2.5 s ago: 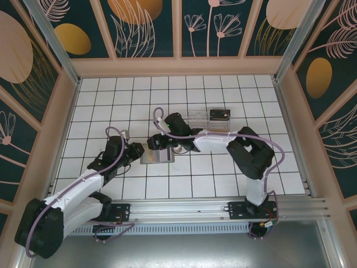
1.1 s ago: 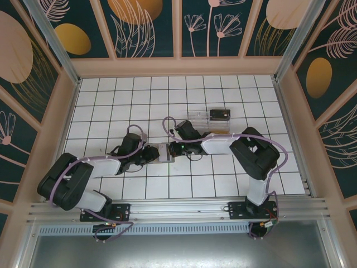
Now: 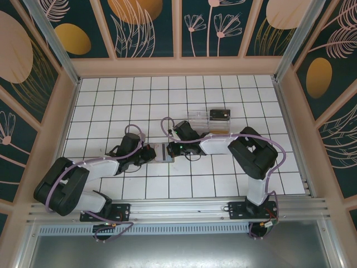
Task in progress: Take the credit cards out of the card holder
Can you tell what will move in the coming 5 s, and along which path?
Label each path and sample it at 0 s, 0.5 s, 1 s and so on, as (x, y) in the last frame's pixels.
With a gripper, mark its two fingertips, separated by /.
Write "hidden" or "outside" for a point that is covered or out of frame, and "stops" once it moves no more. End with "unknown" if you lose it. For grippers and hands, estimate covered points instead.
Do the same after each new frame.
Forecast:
pale pink card with black stripe: (159, 152) (161, 152) (160, 151) (161, 151) (161, 151) (161, 151) (159, 151) (155, 150) (155, 150) (149, 150) (144, 149)
robot's left gripper: (155, 154)/(155, 153) (157, 153)/(157, 153) (154, 152)/(156, 151) (156, 152)/(158, 151) (155, 153)/(157, 152) (156, 152)/(157, 152) (153, 151)/(154, 151) (149, 152)/(151, 151) (153, 152)/(154, 152) (148, 151)/(148, 151) (142, 150)/(144, 149)

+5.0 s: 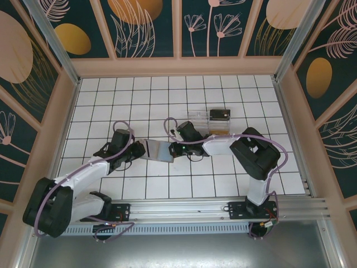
pale pink card with black stripe: (144, 149) (147, 150) (148, 151) (147, 151) (146, 151) (146, 149) (149, 142) (155, 137) (158, 136) (158, 136) hidden
robot's left gripper: (142, 149)/(143, 149) (145, 139)/(146, 139) (140, 151)/(144, 149) (140, 154)/(144, 152) (142, 153)/(144, 152) (143, 149)/(144, 149) (145, 140)/(145, 140) (151, 137)/(151, 137) (153, 137)/(153, 137) (152, 138)/(153, 138) (147, 138)/(156, 136)
robot's right gripper: (171, 151)/(171, 151) (175, 137)/(179, 137) (165, 145)/(166, 144) (153, 150)/(153, 150) (152, 151)/(153, 151) (152, 150)/(153, 150) (158, 139)/(162, 138) (165, 136)/(168, 135) (162, 137)/(165, 137) (163, 136)/(163, 136) (177, 125)/(178, 125)

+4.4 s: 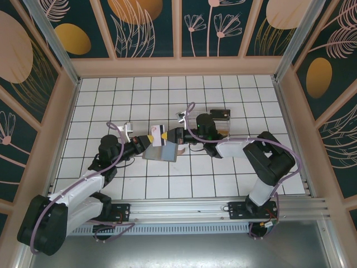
pale pink card with black stripe: (158, 136) hidden hidden hidden hidden hidden hidden hidden hidden hidden (197, 132)
robot's left gripper: (153, 138)/(153, 137) (148, 139)/(157, 136) (142, 135)/(153, 134) (141, 137)/(151, 136) (141, 137)/(152, 136) (142, 138)/(152, 137) (142, 138)/(153, 137) (142, 138)/(153, 137) (140, 143)/(152, 139) (144, 149)/(153, 146) (146, 152)/(155, 148)
robot's right gripper: (163, 136)/(163, 136) (172, 128)/(172, 128) (193, 131)/(193, 131) (201, 137)/(201, 137) (199, 134)/(199, 133) (199, 134)/(199, 133) (198, 134)/(199, 126) (198, 129)/(201, 121) (187, 134)/(192, 128) (176, 155)/(179, 153) (174, 152)/(178, 150)

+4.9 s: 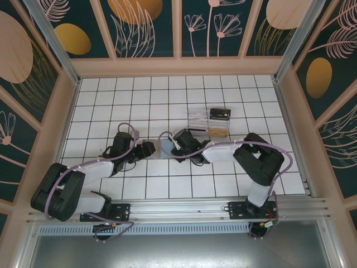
gold card with black stripe: (153, 149) (153, 149) (153, 148) (153, 148) (156, 147) (161, 146) (165, 147) stops
robot's left gripper: (146, 151)/(154, 147) (145, 150)/(153, 147) (144, 153)/(153, 149) (147, 152)/(156, 148) (148, 149)/(158, 145) (161, 146)/(169, 143) (157, 143)/(164, 140) (157, 147)/(161, 145) (160, 150)/(162, 148) stops
robot's right gripper: (175, 152)/(178, 150) (174, 152)/(177, 150) (174, 152)/(177, 150) (174, 152)/(177, 150) (173, 152)/(176, 149) (175, 150)/(179, 148) (179, 147)/(183, 146) (174, 144)/(177, 143) (174, 147)/(176, 146) stops

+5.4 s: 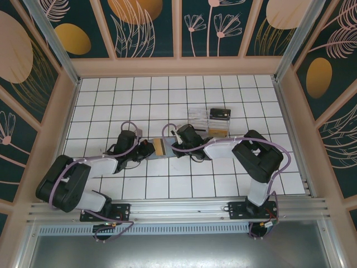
gold card with black stripe: (158, 147) (151, 149) (153, 140) (162, 133) (165, 131) (165, 131) (170, 130) (193, 126) hidden hidden hidden
robot's left gripper: (155, 148)/(155, 148) (148, 149)/(148, 149) (148, 142)/(148, 142) (157, 134)/(157, 134) (159, 133)/(159, 133) (159, 134)/(159, 134) (155, 134)/(162, 133) (149, 133)/(158, 133) stops
robot's right gripper: (174, 147)/(176, 146) (174, 147)/(176, 146) (174, 139)/(180, 137) (175, 128)/(179, 127) (171, 130)/(174, 130) (171, 131)/(171, 131) (175, 129)/(175, 129) (197, 128)/(198, 128) (220, 137)/(220, 137) (220, 135)/(220, 134) (218, 135)/(218, 134)

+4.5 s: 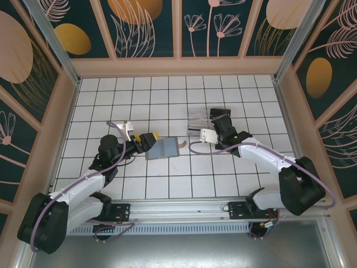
robot's left gripper: (148, 135)/(157, 134) (148, 135)/(157, 134) (149, 135)/(157, 134) (149, 135)/(157, 134) (148, 137)/(158, 136) (143, 144)/(154, 140) (144, 149)/(153, 144) (147, 152)/(154, 147) (145, 151)/(153, 146) (147, 153)/(155, 148) (154, 149)/(162, 145)
robot's right gripper: (220, 135)/(220, 134) (218, 135)/(218, 134) (217, 137)/(217, 135) (220, 130)/(221, 126) (208, 128)/(211, 124) (182, 139)/(184, 138) (176, 146)/(178, 144) (173, 146)/(175, 145) stops

